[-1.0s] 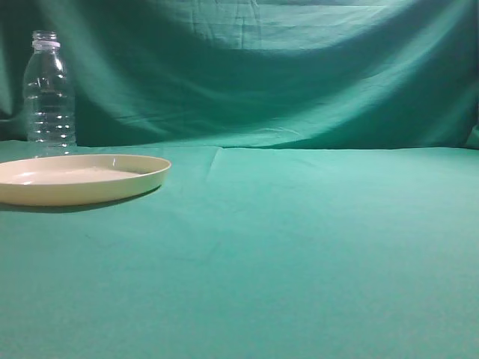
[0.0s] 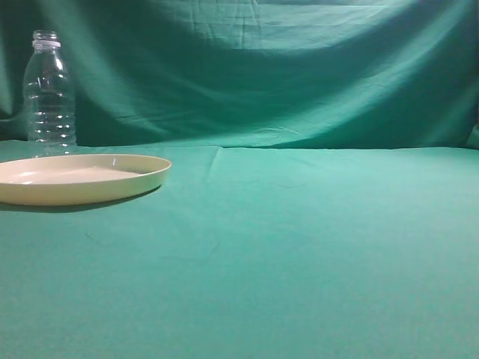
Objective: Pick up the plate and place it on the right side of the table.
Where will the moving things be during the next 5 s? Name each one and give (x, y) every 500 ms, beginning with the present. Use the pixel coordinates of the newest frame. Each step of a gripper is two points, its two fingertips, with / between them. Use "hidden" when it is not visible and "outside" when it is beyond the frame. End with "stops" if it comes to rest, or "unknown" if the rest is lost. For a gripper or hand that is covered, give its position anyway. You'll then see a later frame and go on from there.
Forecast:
cream round plate: (73, 179) (73, 179) (73, 179) (73, 179) (73, 179) (73, 179) (71, 179) (128, 153) (286, 56) (413, 108) (455, 162)
black robot gripper: outside outside outside (215, 59)/(225, 62) (164, 121)/(202, 123) (145, 166)/(181, 167) (154, 172)/(172, 176) (198, 125)/(208, 124) (341, 24)/(350, 21) outside outside

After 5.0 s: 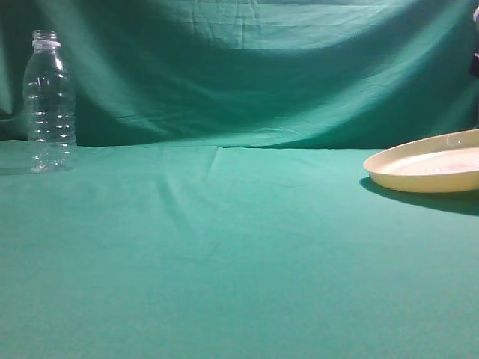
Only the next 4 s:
cream round plate: (454, 161) (457, 174) (459, 179) stops

